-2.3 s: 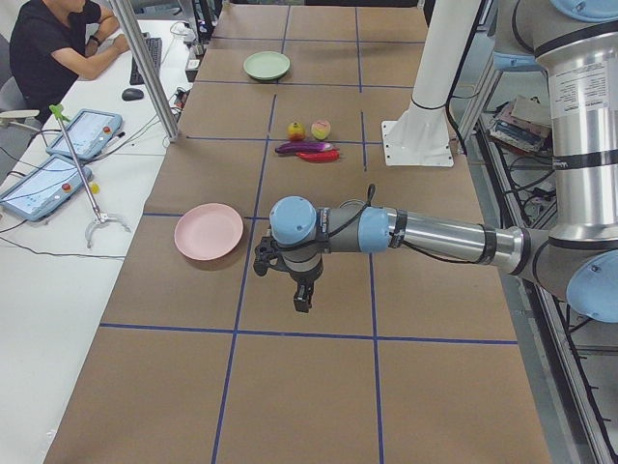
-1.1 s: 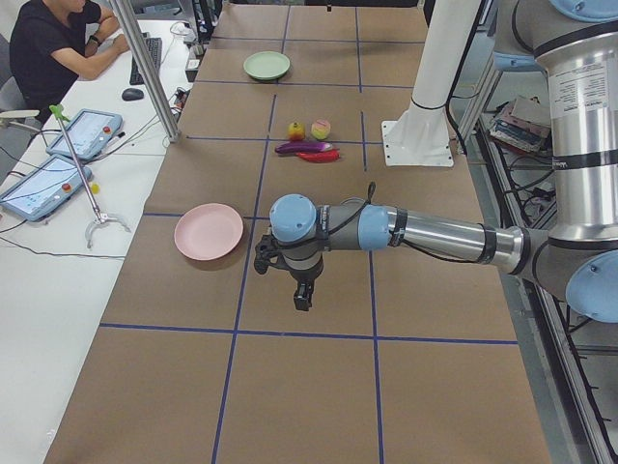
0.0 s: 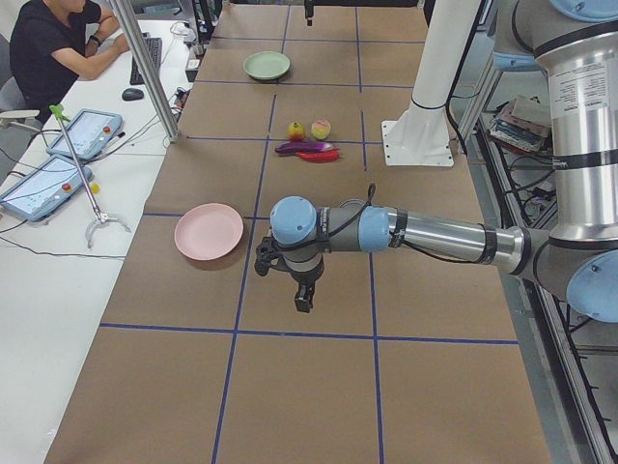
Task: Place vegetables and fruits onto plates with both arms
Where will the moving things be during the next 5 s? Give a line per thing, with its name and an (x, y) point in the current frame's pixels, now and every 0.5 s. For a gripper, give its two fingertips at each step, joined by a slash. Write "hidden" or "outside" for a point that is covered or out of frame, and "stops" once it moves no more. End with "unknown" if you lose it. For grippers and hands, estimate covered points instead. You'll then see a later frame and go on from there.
yellow-pink peach: (321, 130) (321, 130) (321, 129) (320, 126) (319, 122) (314, 113) (297, 83) (279, 53) (273, 55) (269, 58) (269, 59)
red chili pepper: (319, 156) (319, 156) (319, 156) (319, 156) (319, 156) (319, 156) (319, 156) (319, 156) (319, 156) (320, 158) (325, 168)
left gripper: (302, 312)/(305, 307) (302, 312)/(305, 307) (301, 311)/(304, 306) (300, 307)/(303, 303) (299, 304)/(303, 299) (299, 289)/(303, 284) (305, 228)/(308, 224) (311, 168)/(313, 165) (315, 158)/(317, 154) (317, 152)/(319, 148) (316, 150)/(318, 145)
right gripper: (309, 26)/(310, 23) (310, 68)/(310, 65) (310, 109)/(311, 105) (313, 114)/(314, 110) (316, 119)/(316, 114) (314, 117)/(315, 111) (297, 87)/(298, 81) (279, 56)/(280, 51) (273, 58)/(274, 53) (270, 62)/(271, 57) (271, 65)/(272, 60)

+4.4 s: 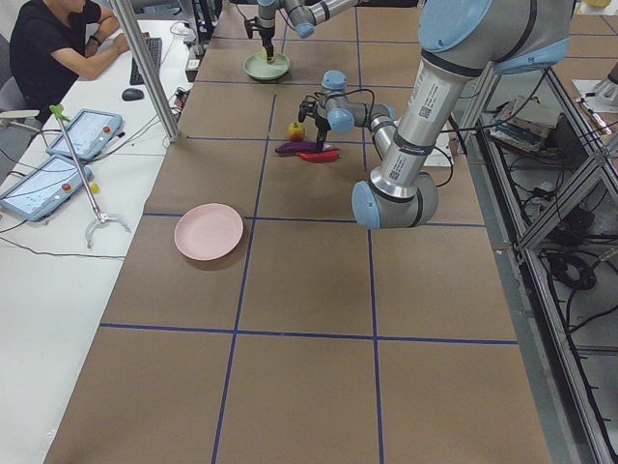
purple eggplant: (304, 147) (304, 146) (304, 145) (282, 136) (255, 158) (227, 183) (199, 209) (190, 221) (189, 228) stops
red chili pepper: (319, 156) (324, 166) (329, 176) (348, 194) (351, 196) (351, 196) (351, 196) hidden hidden hidden hidden
left gripper: (318, 153)/(320, 149) (317, 150)/(319, 146) (315, 148)/(317, 143) (295, 140)/(297, 135) (267, 162)/(269, 157) (238, 187)/(241, 182) (209, 213)/(212, 208) (199, 224)/(202, 219) (197, 225)/(202, 219) stops
right gripper: (269, 61)/(270, 56) (270, 64)/(271, 59) (272, 68)/(272, 63) (281, 84)/(282, 79) (286, 100)/(288, 95) (291, 115)/(293, 110) (296, 131)/(298, 125) stops

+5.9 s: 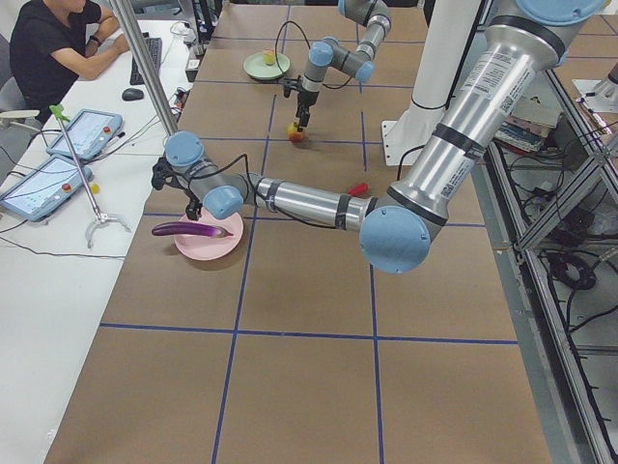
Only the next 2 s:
left gripper: (190, 219)/(195, 215) (183, 236)/(188, 231) (175, 252)/(180, 247) (168, 269)/(173, 263) (167, 287)/(172, 281)

